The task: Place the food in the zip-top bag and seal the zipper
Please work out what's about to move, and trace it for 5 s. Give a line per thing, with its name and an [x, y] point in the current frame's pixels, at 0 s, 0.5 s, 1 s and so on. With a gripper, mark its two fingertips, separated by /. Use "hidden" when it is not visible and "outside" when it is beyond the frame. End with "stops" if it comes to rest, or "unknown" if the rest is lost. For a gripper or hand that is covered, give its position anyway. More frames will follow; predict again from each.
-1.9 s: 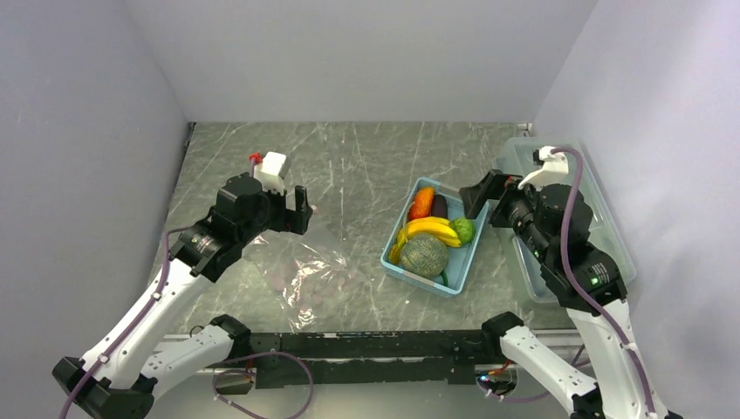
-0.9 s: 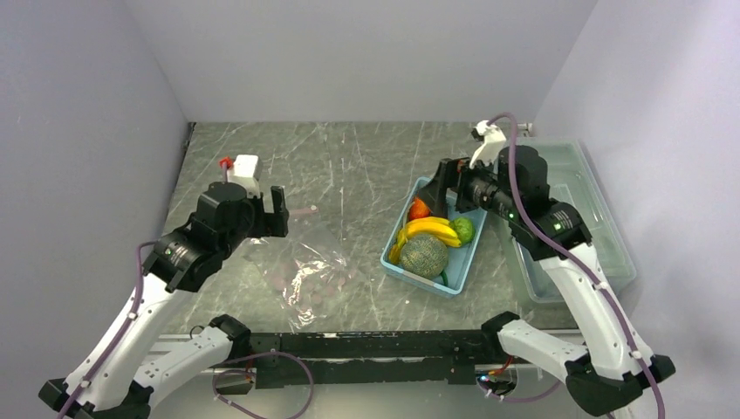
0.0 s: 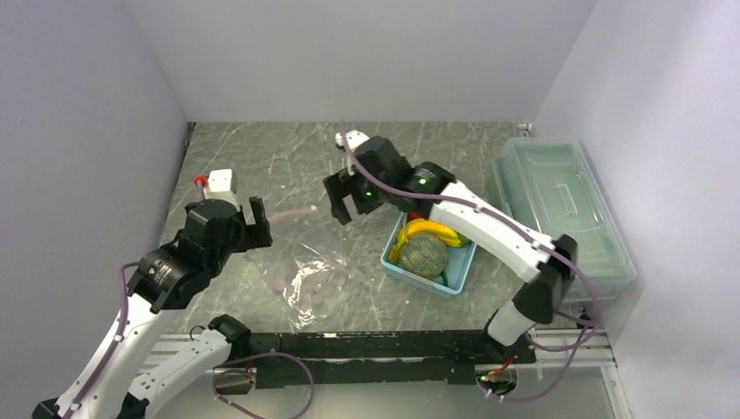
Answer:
clear zip-top bag: [305, 264] [305, 264] [305, 264] [305, 264] [307, 264] [310, 262] [313, 251] [320, 243] [326, 232] [340, 218] [352, 228]
robot's left gripper: [227, 227]/[267, 223] [225, 234]/[265, 230] [224, 239]/[264, 235] [225, 239]/[264, 235] [225, 239]/[264, 236] [223, 240]/[263, 235] [227, 233]/[267, 228] [232, 215]/[272, 211] [239, 201]/[278, 197] [243, 175]/[277, 168] [269, 174]/[292, 167]
robot's right gripper: [334, 213]/[364, 195] [304, 237]/[331, 218] [292, 239]/[317, 220] [293, 250]/[316, 230] [302, 250]/[312, 242] [313, 247]/[313, 247] [311, 233]/[311, 233] [319, 226]/[319, 226] [326, 211]/[326, 211] [352, 210]/[352, 210] [368, 220]/[368, 220]

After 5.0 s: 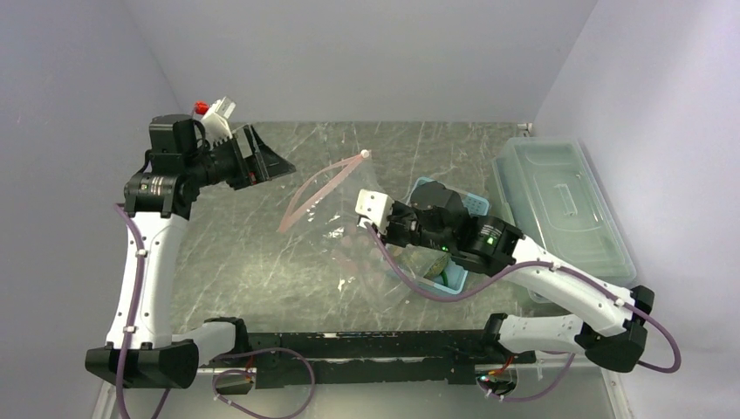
clear zip-top bag: [353, 229] [351, 238] [350, 241] [350, 241] [350, 241] [350, 242] [350, 243] [343, 233] [293, 190] [277, 193] [278, 200]
robot's left gripper: [272, 175]/[294, 167] [288, 187]/[301, 183] [295, 199]/[307, 199] [295, 207]/[306, 208] [301, 210]/[309, 211] [302, 211]/[308, 212] [306, 213]/[308, 213] [301, 209]/[301, 209] [272, 179]/[272, 179] [254, 178]/[254, 178] [265, 183]/[265, 183]
robot's right gripper: [368, 220]/[368, 220] [369, 229]/[369, 229] [367, 230]/[367, 230] [366, 227]/[366, 227] [365, 229]/[365, 229] [366, 231]/[366, 231] [365, 232]/[365, 232] [361, 228]/[361, 227] [353, 218]/[356, 200] [346, 201]/[359, 178] [326, 186]/[348, 170]

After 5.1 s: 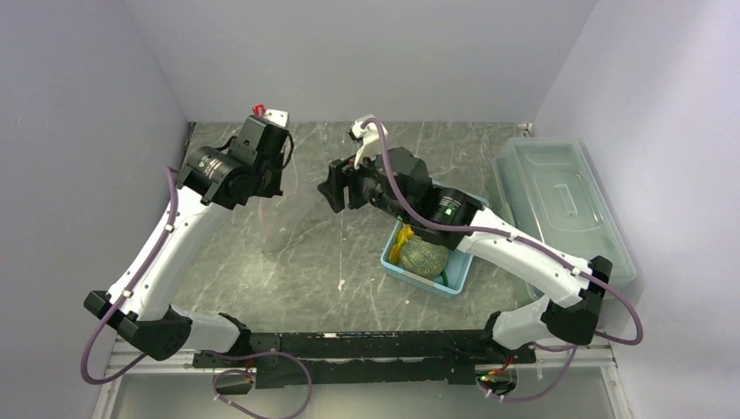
clear zip-top bag: [280, 203] [284, 207] [285, 208] [287, 208] [287, 205] [298, 208] [302, 208] [300, 208] stops
robot's left gripper: [268, 184]/[268, 184] [277, 184]/[277, 184] [282, 186]/[282, 186] [270, 180]/[270, 180] [254, 165]/[254, 165] [279, 169]/[279, 169] [281, 173]/[281, 173] [283, 175]/[283, 175] [283, 179]/[283, 179] stops
robot's right gripper: [320, 186]/[343, 173] [306, 184]/[332, 177] [297, 189]/[318, 185] [321, 191]/[321, 191] [332, 194]/[333, 194] [346, 202]/[347, 202] [344, 204]/[355, 202] [366, 192]/[387, 187] [418, 200]/[445, 197] [438, 214]/[465, 213] [438, 226]/[459, 225]

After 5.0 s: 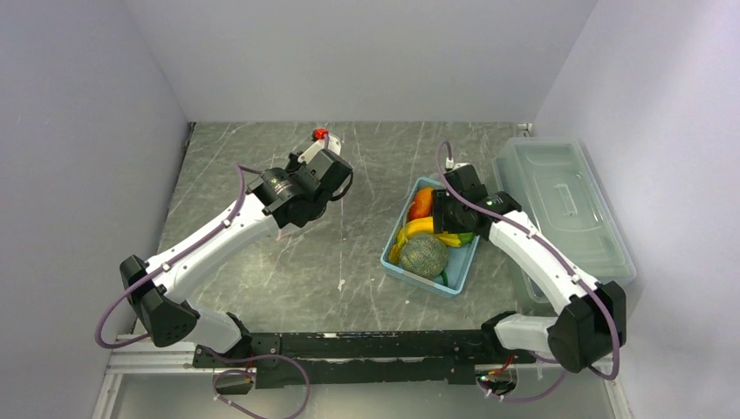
yellow banana bunch: [427, 233] [426, 230] [430, 219] [442, 206] [456, 195] [473, 189] [491, 178] [483, 165] [428, 156] [385, 160] [355, 177]
green netted melon: [424, 256] [422, 254] [415, 244] [417, 242] [419, 227] stops
orange-red mango: [422, 204] [426, 203] [441, 199] hidden [441, 203] [440, 203] [439, 203] [439, 203] [439, 203] [439, 203] hidden
long green chili pepper: [441, 266] [438, 265] [426, 259] [429, 257] stops
robot's right gripper: [438, 227]/[459, 226] [438, 231]/[449, 231] [451, 224]/[456, 224] [467, 215]/[473, 215] [481, 205]/[487, 205] [494, 207]/[500, 206] [496, 193]/[501, 191] [491, 181]/[498, 179] [452, 171]/[459, 170] [412, 173]/[418, 170] [380, 186]/[385, 182]

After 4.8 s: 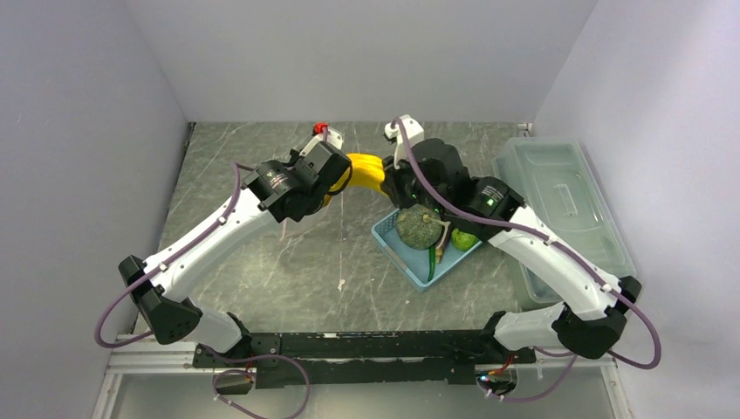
clear zip-top bag: [296, 205] [297, 205] [293, 208] [292, 214] [299, 219] [301, 224] [303, 225] [309, 224] stops
yellow banana bunch: [361, 175] [344, 183] [340, 199] [333, 207] [315, 214] [298, 221] [297, 227] [302, 233] stops
robot's left gripper: [292, 182]/[292, 182] [297, 184]/[297, 184] [296, 181]/[296, 181] [299, 187]/[299, 187] [301, 190]/[301, 190] [295, 192]/[295, 192] [299, 191]/[299, 191] [304, 192]/[304, 192] stops
robot's right gripper: [386, 184]/[392, 181] [371, 189]/[377, 185] [377, 207]/[382, 204] [360, 215]/[365, 211] [341, 216]/[346, 212] [325, 217]/[329, 213] [312, 216]/[324, 207] [317, 208]/[337, 195] [335, 191]/[356, 181] [358, 200]/[377, 194] [409, 198]/[430, 196]

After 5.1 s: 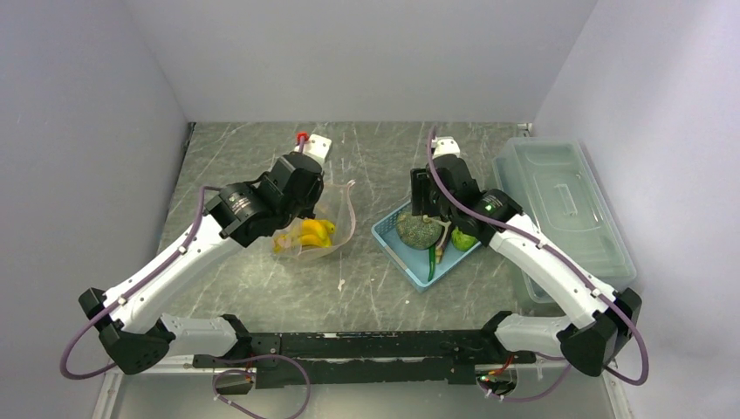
green netted melon: [419, 226] [419, 226] [419, 227] [418, 226] [419, 222] [410, 210] [390, 204] [365, 204] [341, 212] [339, 214] [338, 225]
robot's right gripper: [414, 200]/[435, 197] [423, 213]/[439, 210] [426, 221]/[439, 219] [427, 219]/[431, 219] [430, 218]/[430, 218] [427, 200]/[427, 200] [416, 198]/[416, 198] [385, 198]/[385, 198] [365, 199]/[366, 199] [363, 204]/[363, 204] [355, 215]/[356, 215]

